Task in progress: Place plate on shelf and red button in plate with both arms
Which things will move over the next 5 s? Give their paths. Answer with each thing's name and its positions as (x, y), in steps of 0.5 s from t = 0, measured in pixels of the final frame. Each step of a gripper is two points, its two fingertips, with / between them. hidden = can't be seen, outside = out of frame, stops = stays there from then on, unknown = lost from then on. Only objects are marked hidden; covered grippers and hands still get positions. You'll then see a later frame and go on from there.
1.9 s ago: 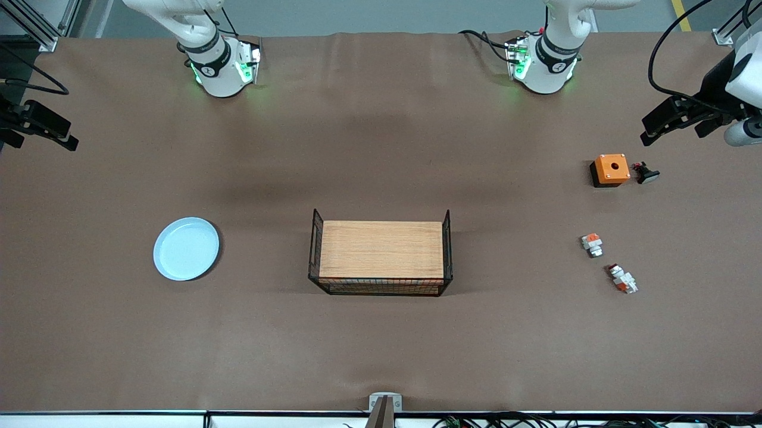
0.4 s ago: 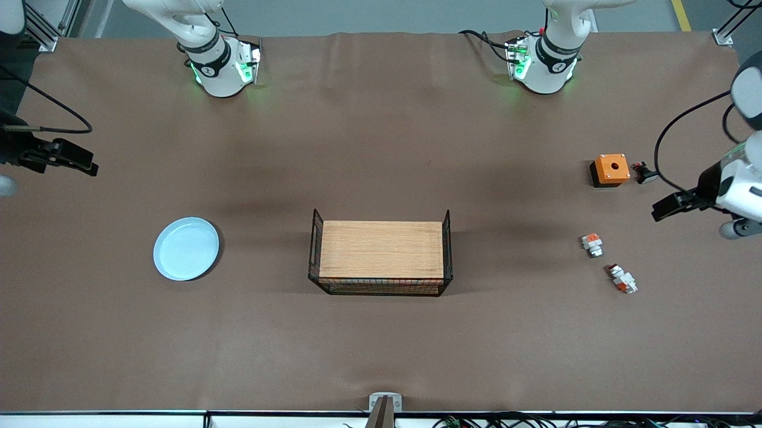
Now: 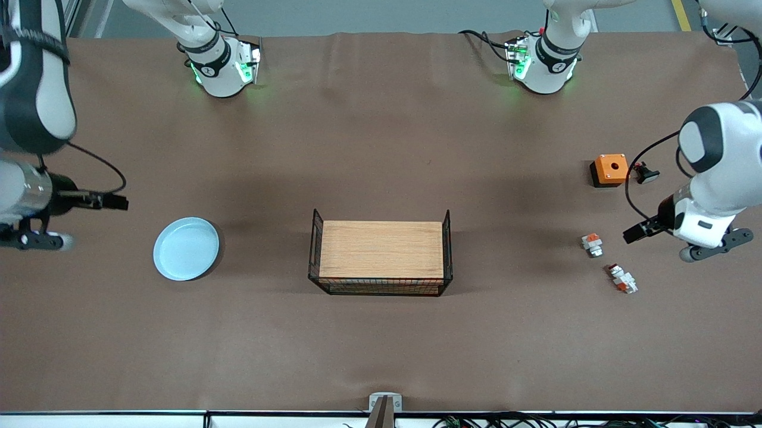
light blue plate: (186, 248) (186, 248) (186, 248) (186, 248) (186, 248) (186, 248) (186, 254) (188, 253) (215, 235) (265, 208) (316, 181)
red button with white body: (623, 279) (623, 279) (623, 279) (623, 279) (630, 271) (637, 263) (642, 241) (629, 216) (611, 205) (601, 199) (591, 194)
robot's left gripper: (628, 240)/(661, 227) (610, 259)/(638, 243) (622, 278)/(647, 261) (619, 290)/(641, 275) (621, 288)/(630, 282) (632, 285)/(641, 279) (641, 252)/(653, 245) (625, 221)/(637, 215) (603, 217)/(615, 210) (588, 207)/(601, 200) (585, 204)/(598, 198)
robot's right gripper: (83, 202)/(125, 205) (108, 246)/(143, 248) (121, 247)/(154, 249) (129, 250)/(160, 253) (136, 254)/(164, 257) (147, 254)/(165, 256) (156, 254)/(162, 254) (155, 251)/(156, 251) (151, 228)/(152, 228) (184, 172)/(185, 172) (294, 146)/(295, 147)

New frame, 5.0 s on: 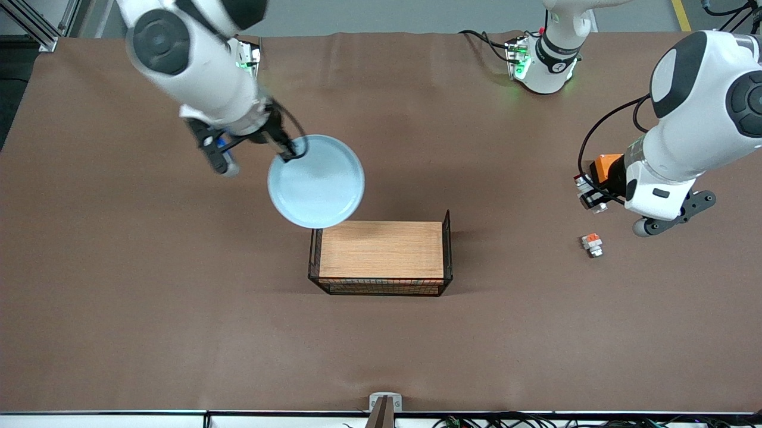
light blue plate: (316, 181) (337, 200) (359, 218) (377, 235) (377, 240) stops
red button with white body: (591, 194) (585, 193) (580, 192) (575, 190) (573, 186) (570, 183) (557, 178) (508, 162) (448, 159) (408, 199) (389, 231)
robot's left gripper: (585, 204)/(598, 198) (580, 205)/(593, 199) (568, 202)/(582, 196) (569, 202)/(582, 196) (566, 197)/(580, 191) (565, 195)/(578, 189) (552, 190)/(566, 185) (506, 173)/(520, 166) (440, 172)/(452, 165) (403, 211)/(414, 203) (387, 246)/(396, 238)
robot's right gripper: (294, 146)/(295, 147) (364, 163)/(365, 164) (370, 184)/(370, 185) (369, 199)/(370, 200) (371, 206)/(371, 208) (368, 200)/(372, 221) (356, 163)/(368, 198) (268, 103)/(293, 136) (175, 100)/(207, 124) (107, 122)/(141, 137) (55, 135)/(99, 144)

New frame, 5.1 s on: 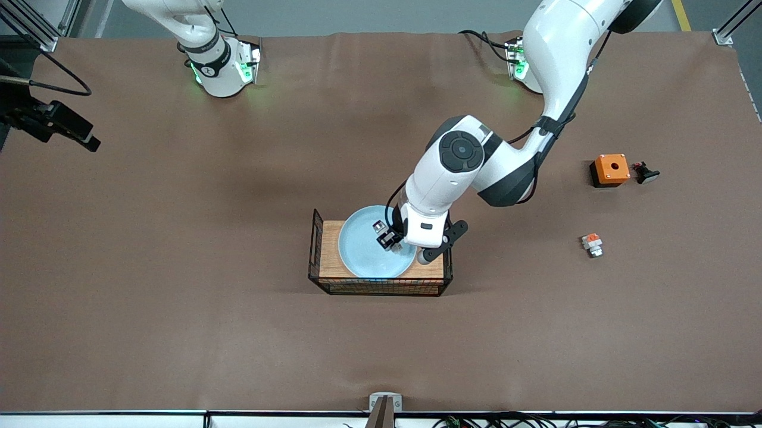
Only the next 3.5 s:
robot's left gripper: (385, 247)/(395, 239) (387, 252)/(409, 234) (464, 248)/(498, 227) (616, 202)/(663, 184) (699, 158)/(752, 148) (677, 143)/(731, 136) (661, 134)/(715, 129) (657, 131)/(711, 126)
robot's right gripper: (52, 138)/(97, 147) (47, 152)/(93, 159) (41, 157)/(88, 164) (42, 159)/(90, 166) (40, 159)/(88, 166) (28, 160)/(78, 164) stops

